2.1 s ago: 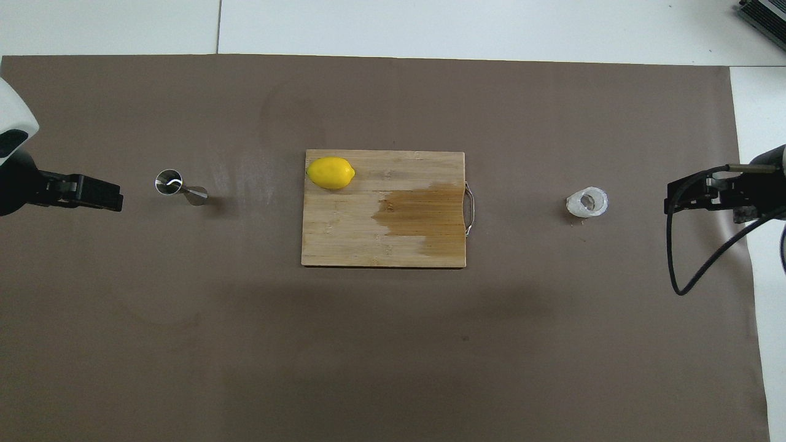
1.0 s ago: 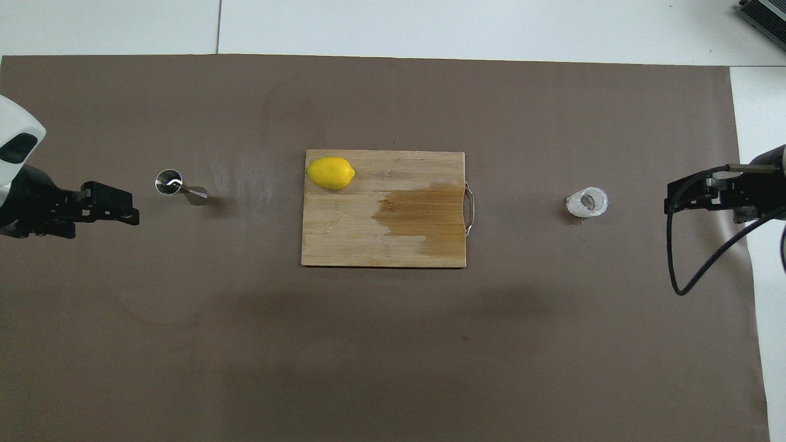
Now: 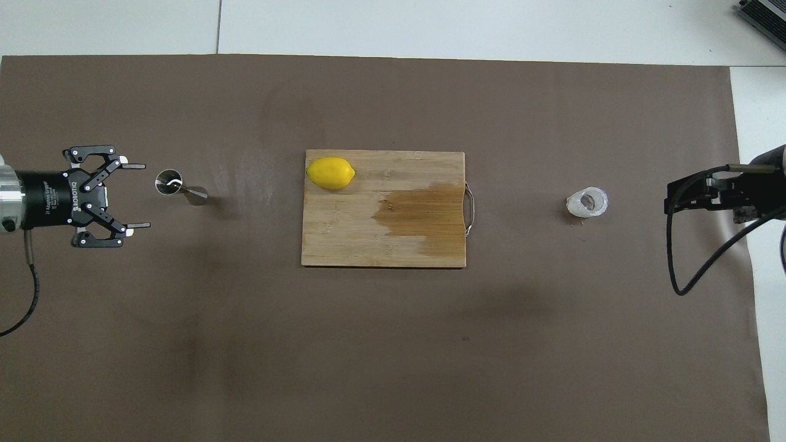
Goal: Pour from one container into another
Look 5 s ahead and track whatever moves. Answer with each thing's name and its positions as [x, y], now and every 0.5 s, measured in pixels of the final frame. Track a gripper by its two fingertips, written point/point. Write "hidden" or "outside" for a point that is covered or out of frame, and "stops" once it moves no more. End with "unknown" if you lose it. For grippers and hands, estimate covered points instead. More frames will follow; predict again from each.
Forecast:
robot's left gripper: [140, 167]/[145, 220] [131, 162]/[158, 204] [140, 181]/[170, 214] [156, 178]/[188, 207] [152, 177]/[184, 205] [146, 175]/[180, 199] [144, 172]/[180, 195] [152, 170]/[185, 190] [155, 171]/[183, 187] [161, 172]/[181, 184] [159, 167]/[179, 178]

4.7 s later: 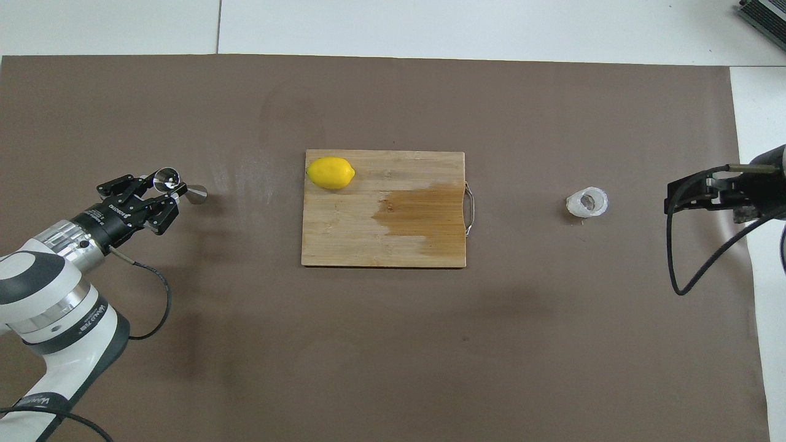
metal jigger: [178, 185] [186, 169] [246, 162] [313, 162] [373, 180] [408, 192] [420, 199] [419, 202] stops
robot's left gripper: [161, 172]/[181, 184] [166, 156]/[186, 169] [231, 142]/[252, 157] [302, 145]/[324, 161] [374, 169]/[396, 185] [403, 181]/[423, 197] [412, 187]/[432, 202] [410, 186]/[430, 202] [394, 176]/[431, 205] [392, 150]/[431, 183] [369, 111]/[407, 149]
robot's right gripper: [736, 214]/[670, 206] [736, 214]/[670, 206] [736, 214]/[670, 206] [736, 214]/[670, 206] [736, 214]/[670, 206] [736, 214]/[670, 206] [736, 214]/[670, 206] [740, 227]/[674, 218] [736, 219]/[673, 224] [726, 194]/[689, 232] [683, 179]/[668, 223]

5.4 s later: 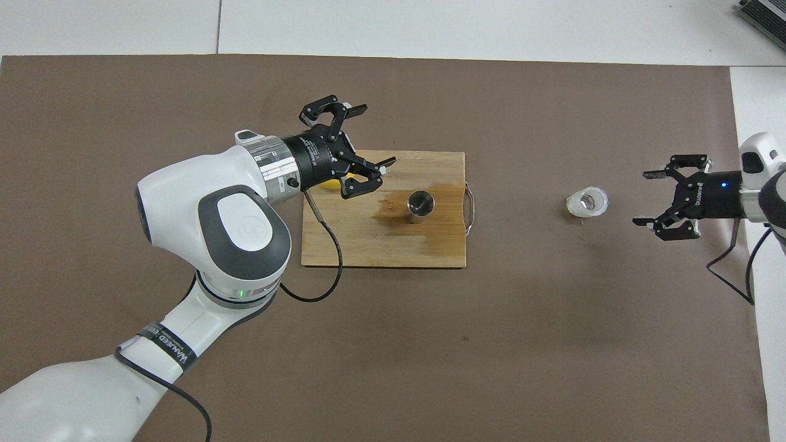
small clear glass cup: [587, 203] [587, 203] [587, 203] [587, 202] [584, 198] [563, 189] [524, 178] [491, 185] [456, 189] hidden hidden
robot's left gripper: [363, 107]/[390, 155] [333, 139]/[334, 192] [289, 169]/[263, 214] [223, 183]/[178, 205] [157, 179]/[101, 183] [122, 164]/[56, 168] [82, 164]/[6, 168] [78, 185]/[1, 190] [79, 197]/[3, 202] stops
robot's right gripper: [644, 176]/[635, 219] [603, 184]/[598, 223] [586, 179]/[580, 219] [580, 183]/[574, 222] [576, 189]/[572, 210] [552, 176]/[548, 198] [519, 171]/[515, 196] [489, 178]/[486, 204] [461, 176]/[460, 203] [450, 177]/[453, 204] [453, 171]/[459, 197]

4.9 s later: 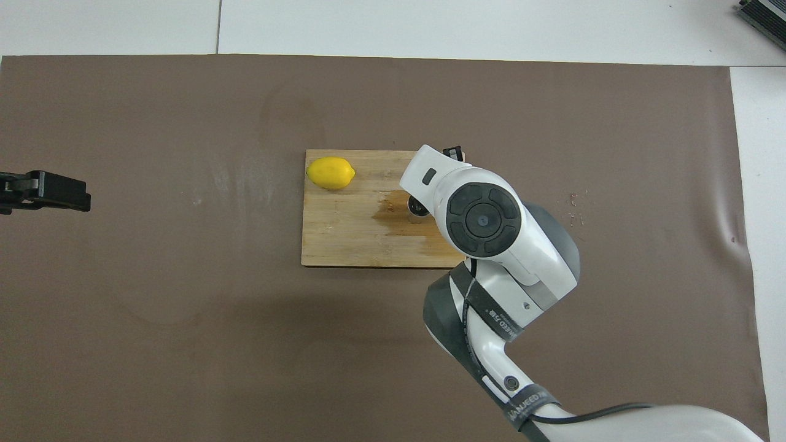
small clear glass cup: hidden hidden hidden [452, 184] [452, 184] [452, 184] [453, 183] [456, 179] hidden [470, 169] [521, 166]
robot's left gripper: [81, 201]/[6, 205] [98, 203]/[25, 205] [88, 207]/[15, 210] stops
robot's right gripper: [453, 171]/[459, 197] [455, 165]/[463, 191] [449, 166]/[458, 191] [444, 169]/[453, 193] [444, 168]/[454, 192] [442, 169]/[451, 193] [443, 167]/[451, 191] [447, 163]/[455, 188] [448, 166]/[453, 192] [475, 149]/[475, 176] [517, 155]/[516, 181]

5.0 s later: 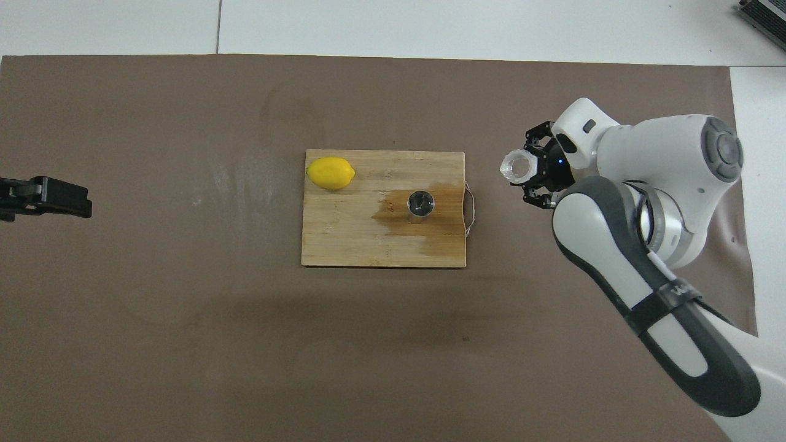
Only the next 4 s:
small clear glass cup: [519, 166] [583, 189] [593, 204] stops
robot's right gripper: [516, 155]/[514, 181] [585, 180]/[583, 204] [583, 193]/[582, 216] [591, 176]/[588, 219] [620, 191]/[607, 232] [621, 219]/[585, 241] [667, 225]/[615, 227] [743, 228]/[679, 224] [752, 230]/[688, 225]

